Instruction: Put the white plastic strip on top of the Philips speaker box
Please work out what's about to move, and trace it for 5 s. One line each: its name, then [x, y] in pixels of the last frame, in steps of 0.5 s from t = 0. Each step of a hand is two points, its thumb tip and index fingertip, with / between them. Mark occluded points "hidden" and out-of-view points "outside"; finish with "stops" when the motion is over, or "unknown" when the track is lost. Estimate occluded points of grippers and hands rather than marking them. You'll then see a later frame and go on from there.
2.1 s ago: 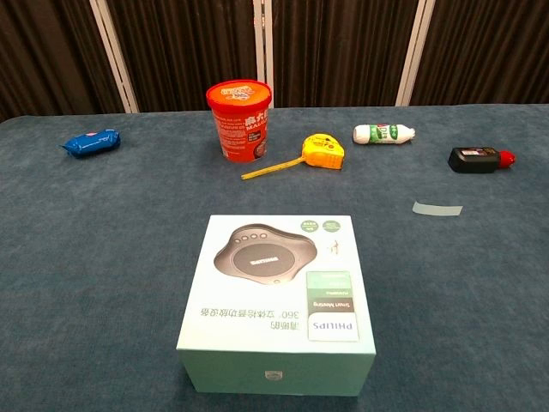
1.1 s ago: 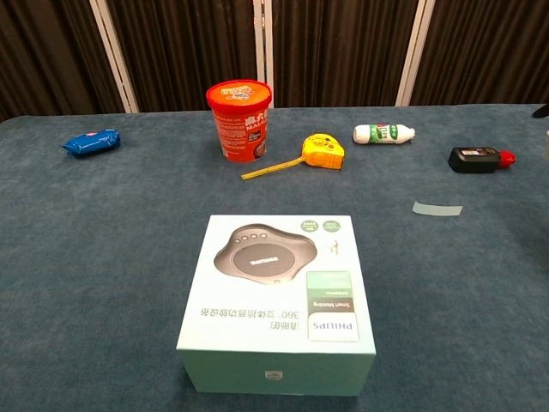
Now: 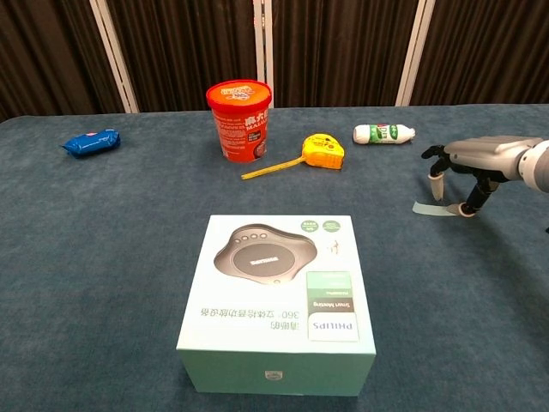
white plastic strip: [437, 209] [437, 209] [436, 207] [425, 191] [383, 171] [303, 202] [292, 222] [296, 230] stops
right robot hand: [447, 209]/[438, 200] [453, 213]/[447, 205] [452, 209]/[449, 204] [441, 189]/[439, 185] [402, 158]/[396, 155] [322, 181]/[316, 180] [341, 208]/[290, 176] outside outside outside outside
left robot hand: outside outside outside outside outside outside outside outside outside [144, 106]/[200, 151] [237, 166]/[274, 215]

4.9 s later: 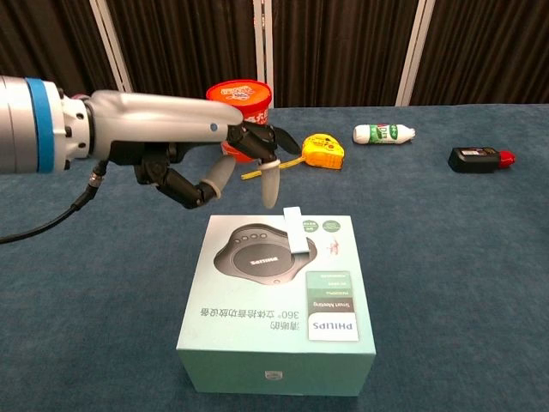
left robot hand: [231, 157]/[269, 207] [254, 192]/[285, 238] [263, 206]/[291, 251] [267, 212]/[295, 257] [272, 216]/[299, 259] [278, 216]/[303, 259] [275, 217]/[303, 259] [272, 212]/[300, 254] [268, 211]/[297, 253] [264, 218]/[293, 261] [273, 217]/[300, 260]

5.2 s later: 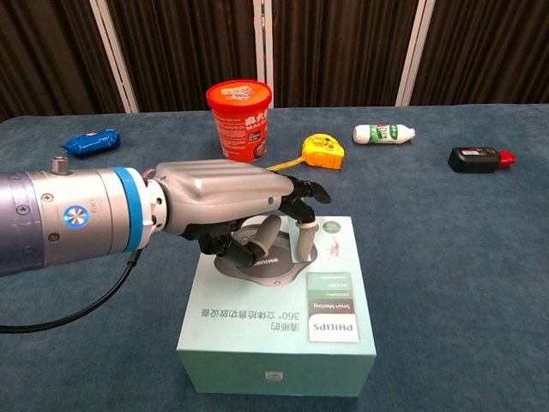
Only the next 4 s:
left robot hand: [276, 216]/[302, 260] [279, 215]/[305, 260] [282, 217]/[310, 260] [268, 213]/[295, 256] [265, 206]/[294, 249] [263, 196]/[293, 238] [146, 148]/[185, 116] [21, 176]/[52, 51] outside

